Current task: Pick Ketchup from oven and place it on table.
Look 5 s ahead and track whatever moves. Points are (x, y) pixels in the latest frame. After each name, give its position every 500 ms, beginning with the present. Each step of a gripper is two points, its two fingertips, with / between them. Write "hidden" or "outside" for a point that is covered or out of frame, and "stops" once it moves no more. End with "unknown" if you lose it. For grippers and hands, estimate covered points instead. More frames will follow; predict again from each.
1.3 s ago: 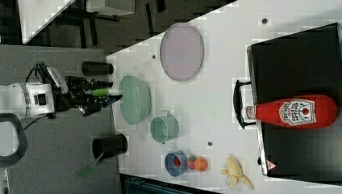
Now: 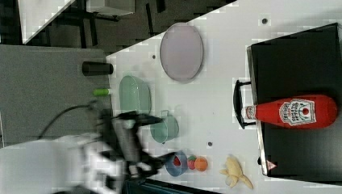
red plush ketchup bottle: (294, 112) (294, 112) (294, 112) (294, 112) (294, 109) (292, 104) (225, 94) (166, 91) (109, 90) (166, 104) (201, 111)
black robot gripper: (162, 120)/(176, 153) (215, 106)/(222, 143) (267, 93)/(268, 133) (284, 92)/(282, 130) (287, 92)/(285, 126) (285, 89)/(284, 116) (221, 82)/(223, 112) (164, 83)/(171, 107) (110, 86)/(121, 101) (164, 103)/(173, 116) (195, 108)/(204, 122)

